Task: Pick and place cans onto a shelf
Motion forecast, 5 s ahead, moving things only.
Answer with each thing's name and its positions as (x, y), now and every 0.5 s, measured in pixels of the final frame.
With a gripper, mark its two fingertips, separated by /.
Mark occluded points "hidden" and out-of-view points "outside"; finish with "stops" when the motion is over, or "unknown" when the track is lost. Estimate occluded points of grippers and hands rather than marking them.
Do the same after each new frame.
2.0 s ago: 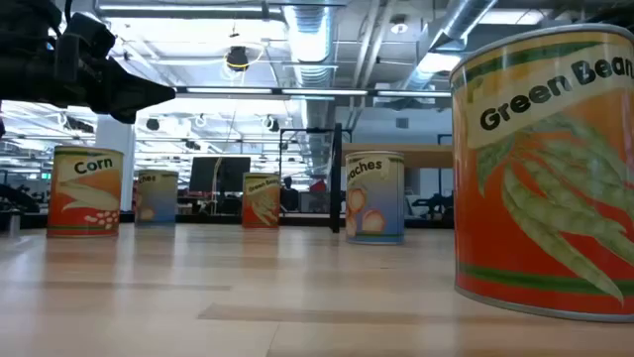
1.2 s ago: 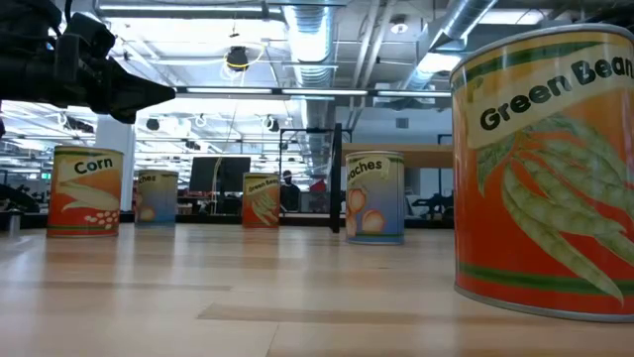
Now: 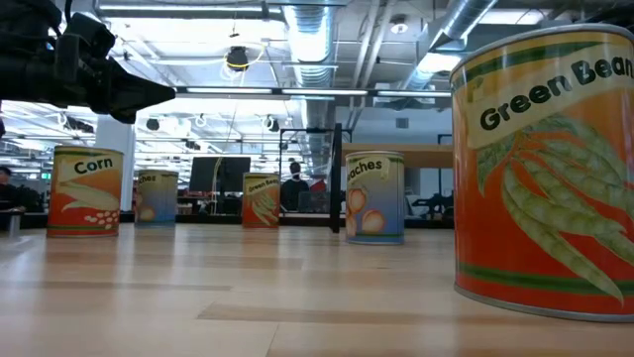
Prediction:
orange food can: hidden hidden hidden hidden hidden hidden hidden (479, 137) (467, 94) hidden hidden
robot's right gripper: (481, 115)/(481, 116) (492, 38)/(492, 40) (461, 25)/(460, 26) (489, 81)/(488, 82) (548, 125)/(548, 127) (555, 166)/(562, 164) (546, 169)/(548, 168) (478, 94)/(478, 95) (463, 48)/(463, 48) (479, 100)/(479, 100) (482, 118)/(482, 118)

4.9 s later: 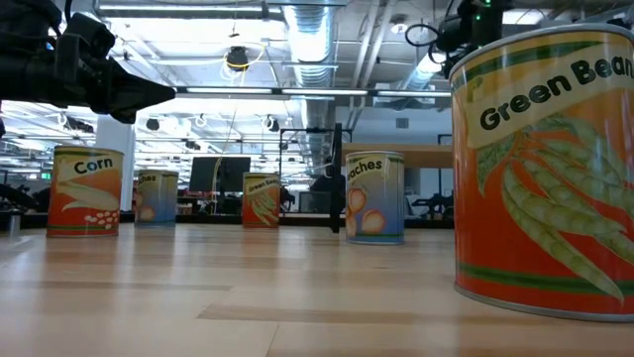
robot's right gripper: (481, 117)/(481, 117) (482, 118)/(482, 118) (475, 102)/(479, 102) (451, 45)/(452, 46) (423, 53)/(423, 53) (390, 44)/(390, 44) (369, 46)/(370, 47) (366, 31)/(366, 31) (360, 35)/(362, 36) (360, 43)/(361, 44) (358, 38)/(358, 39)

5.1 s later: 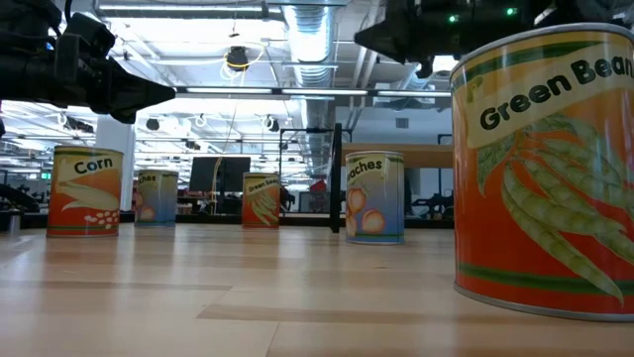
orange corn can: (84, 191) (84, 191) (84, 191) (84, 191) (84, 191) (84, 191) (84, 191) (87, 191) (92, 191) (162, 132) (294, 64)
robot's left gripper: (173, 97)/(173, 97) (173, 97)/(173, 97) (173, 97)/(173, 97) (173, 97)/(173, 97) (173, 97)/(173, 97) (175, 72)/(175, 72) (139, 116)/(138, 114) (109, 155)/(103, 150) (95, 160)/(94, 159) (149, 90)/(149, 90) (290, 8)/(290, 8)
robot's right gripper: (354, 35)/(354, 36) (331, 33)/(331, 33) (331, 20)/(331, 20) (363, 45)/(363, 45) (424, 48)/(424, 48) (438, 24)/(437, 24) (435, 47)/(435, 47) (436, 50)/(435, 50) (436, 49)/(435, 50) (436, 47)/(435, 47) (435, 45)/(435, 45)

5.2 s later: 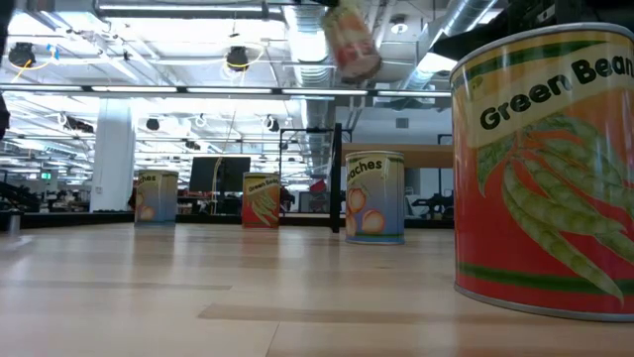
orange corn can: (350, 42) (382, 92) (391, 114) (391, 116) (389, 116) (389, 116) (391, 116) (393, 117) (395, 118) (432, 110) (447, 125)
robot's left gripper: (336, 8)/(336, 8) (376, 78)/(376, 78) (384, 82)/(384, 82) (369, 20)/(369, 19) (335, 33)/(335, 33) (270, 33)/(270, 33) (261, 48)/(261, 48) stops
robot's right gripper: (435, 45)/(435, 45) (436, 52)/(436, 52) (436, 54)/(436, 55) (437, 56)/(436, 56) (427, 57)/(427, 57) (406, 54)/(406, 55) (390, 87)/(389, 86) (391, 93)/(390, 93) (394, 96)/(394, 96) (429, 86)/(429, 86) (441, 107)/(441, 107)

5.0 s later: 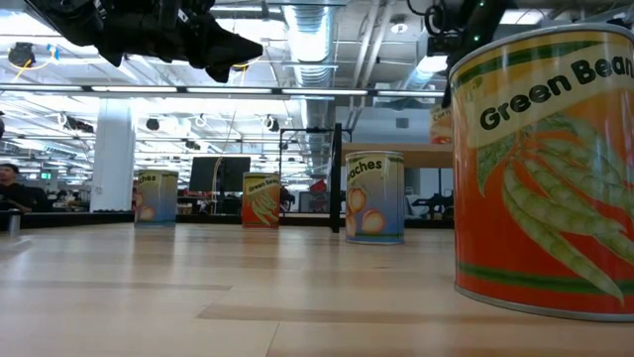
blue peaches can: (157, 197) (157, 197) (157, 197) (157, 197) (157, 197) (157, 197) (157, 197) (157, 197) (157, 197) (162, 191) (175, 175)
robot's left gripper: (261, 51)/(261, 51) (261, 51)/(261, 51) (261, 51)/(261, 51) (261, 51)/(261, 51) (260, 53)/(260, 53) (257, 62)/(257, 62) (235, 102)/(235, 102) (170, 138)/(169, 138) (161, 146)/(160, 147) (163, 169)/(159, 173) (164, 176)/(163, 176)
robot's right gripper: (441, 107)/(441, 107) (445, 110)/(445, 110) (443, 110)/(443, 110) (442, 109)/(442, 109) (440, 108)/(440, 108) (424, 65)/(424, 65) (431, 39)/(431, 39) (453, 41)/(453, 41) (452, 54)/(452, 54) (454, 48)/(454, 48) (454, 49)/(454, 49)

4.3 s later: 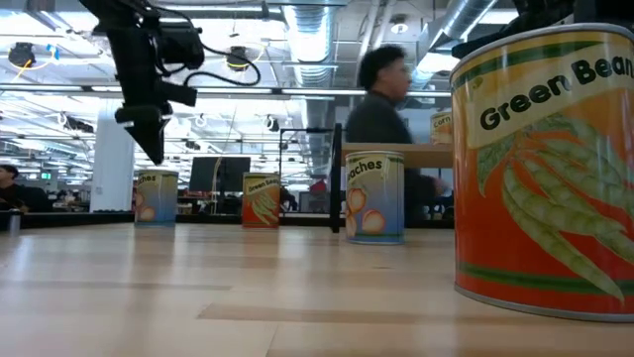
blue peaches can: (157, 197) (170, 181) (183, 166) (285, 74) (347, 63) (381, 106) (380, 118) stops
robot's left gripper: (160, 159)/(158, 163) (164, 176)/(161, 178) (180, 136)/(180, 136) (265, 20)/(265, 20) (357, 42)/(357, 42) (383, 79)/(383, 79) (375, 94)/(375, 94) (374, 94)/(375, 94) (356, 43)/(356, 42) (358, 67)/(358, 67) (302, 69)/(302, 69)
robot's right gripper: (454, 48)/(454, 48) (454, 48)/(454, 49) (454, 49)/(453, 49) (453, 50)/(453, 50) (453, 52)/(453, 52) (454, 54)/(453, 54) (454, 55)/(453, 55) (454, 55)/(453, 56) (454, 55)/(453, 55) (436, 53)/(436, 53) (389, 61)/(390, 62)

